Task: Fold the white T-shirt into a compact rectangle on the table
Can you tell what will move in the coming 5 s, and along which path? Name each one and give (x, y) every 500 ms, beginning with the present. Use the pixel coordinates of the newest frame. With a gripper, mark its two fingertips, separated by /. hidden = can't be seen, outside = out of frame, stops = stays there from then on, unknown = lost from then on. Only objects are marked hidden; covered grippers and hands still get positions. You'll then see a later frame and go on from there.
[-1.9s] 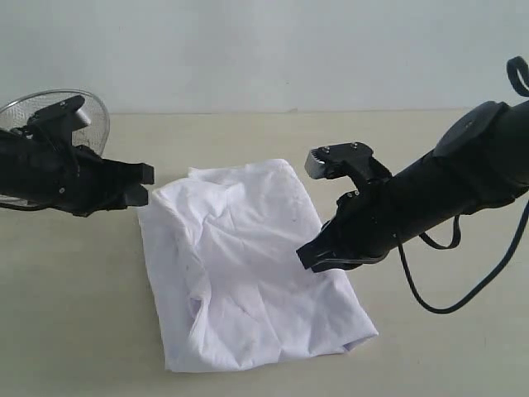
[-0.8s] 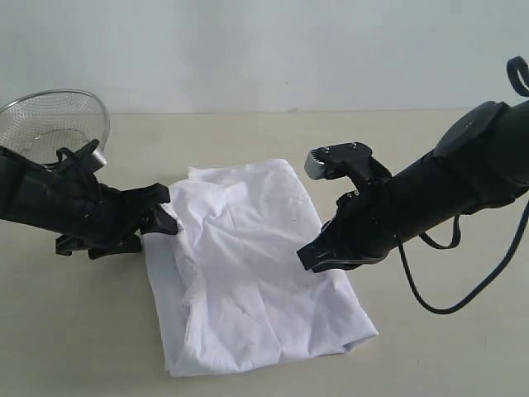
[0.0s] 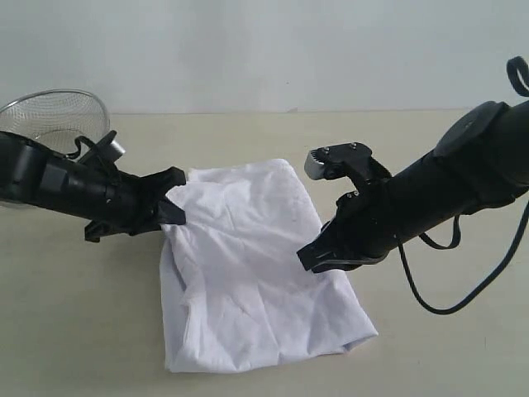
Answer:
white T-shirt: (253, 271) (241, 255) (238, 251) (239, 257) (237, 257) (228, 255) (223, 251) (222, 250) (221, 248) (219, 241) (217, 233)
robot's left gripper: (179, 223)/(185, 219) (181, 171)/(184, 169) (188, 155)/(190, 153) (196, 190)/(198, 189) (193, 190)/(196, 189) (180, 188)/(182, 187) (177, 151)/(182, 149) (148, 146)/(176, 134) (163, 165)/(174, 157) (155, 285)/(165, 276) (113, 262)/(131, 255)
robot's right gripper: (309, 265)/(309, 265) (309, 265)/(309, 265) (308, 266)/(308, 266) (318, 285)/(318, 285) (312, 307)/(312, 307) (300, 321)/(300, 321) (299, 321)/(299, 321) (299, 322)/(299, 322) (299, 322)/(299, 322) (299, 322)/(299, 322) (280, 215)/(280, 215)

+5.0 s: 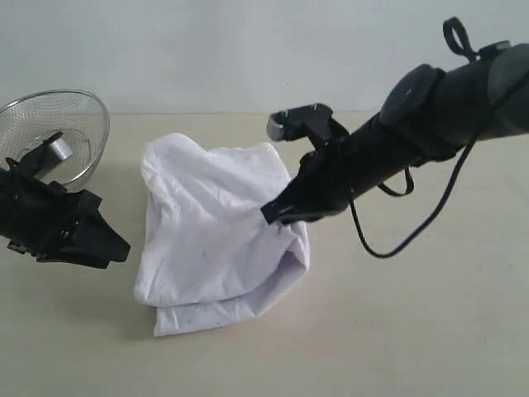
white T-shirt: (217, 233) (227, 241) (227, 241) (227, 241) (228, 241) (228, 243) stops
robot's left gripper: (113, 262)/(131, 255) (115, 258)/(140, 244) (123, 264)/(148, 246) (146, 297)/(172, 279) (162, 292)/(166, 289) (167, 305)/(169, 303) (144, 326)/(166, 315) (176, 228)/(177, 226) (195, 244)/(197, 243) (187, 277)/(189, 276) (185, 276)/(187, 276)
robot's right gripper: (280, 215)/(280, 215) (287, 144)/(287, 144) (255, 154)/(255, 154) (253, 176)/(254, 176) (255, 178)/(255, 178) (259, 185)/(259, 185) (259, 186)/(259, 186) (276, 177)/(277, 177) (278, 210)/(278, 210) (306, 294)/(306, 293) (342, 261)/(342, 260)

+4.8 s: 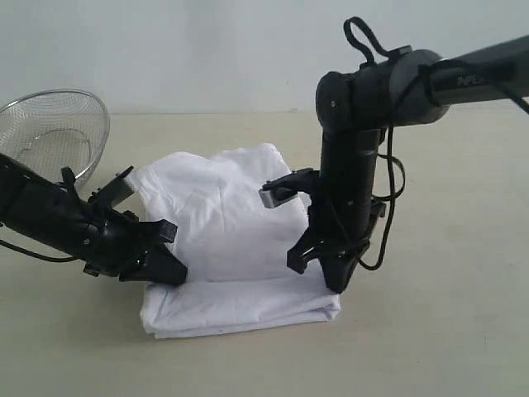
white T-shirt: (231, 246) (232, 247) (232, 247) (233, 247) (233, 247) (233, 247) (233, 247) (233, 247) (234, 247) (264, 228) (337, 183)
robot's left gripper: (185, 278)/(187, 277) (185, 231)/(188, 230) (187, 156)/(190, 155) (196, 170)/(198, 169) (195, 157)/(197, 157) (159, 120)/(161, 120) (149, 241)/(152, 241) (151, 237)/(154, 237) stops
robot's right gripper: (332, 292)/(332, 292) (311, 199)/(311, 199) (263, 161)/(263, 161) (271, 188)/(271, 188) (299, 173)/(299, 173) (324, 156)/(324, 156) (315, 178)/(315, 178) (281, 169)/(302, 184) (269, 181)/(279, 185) (338, 176)/(338, 176) (376, 115)/(376, 115)

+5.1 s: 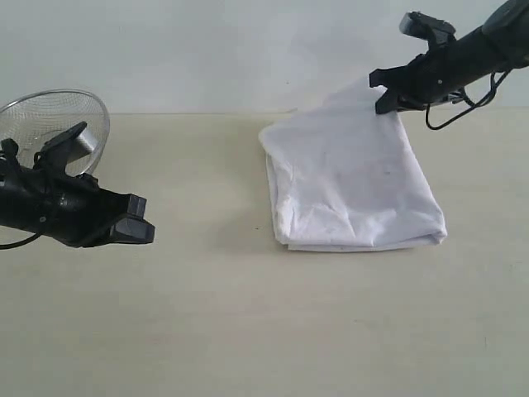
white T-shirt: (351, 175) (360, 169) (365, 167) stops
robot's left gripper: (152, 236)/(154, 235) (154, 236)/(156, 236) (154, 236)/(157, 235) (154, 234)/(157, 233) (148, 207)/(151, 207) (67, 201)/(71, 201) (39, 264)/(43, 265) stops
robot's right gripper: (379, 107)/(379, 108) (385, 119)/(386, 119) (396, 111)/(399, 112) (398, 104)/(419, 105) (447, 38)/(447, 38) (436, 30)/(436, 30) (430, 222)/(430, 222) (428, 249)/(428, 249) outside outside outside

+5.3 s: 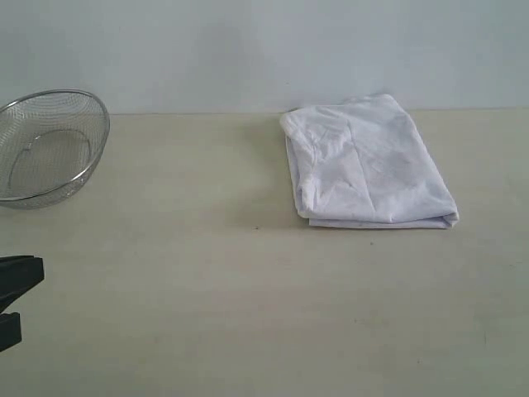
robot's left gripper: (38, 267)/(42, 268) (38, 267)/(42, 268) (38, 267)/(42, 268) (37, 267)/(41, 268) outside outside outside outside outside stops

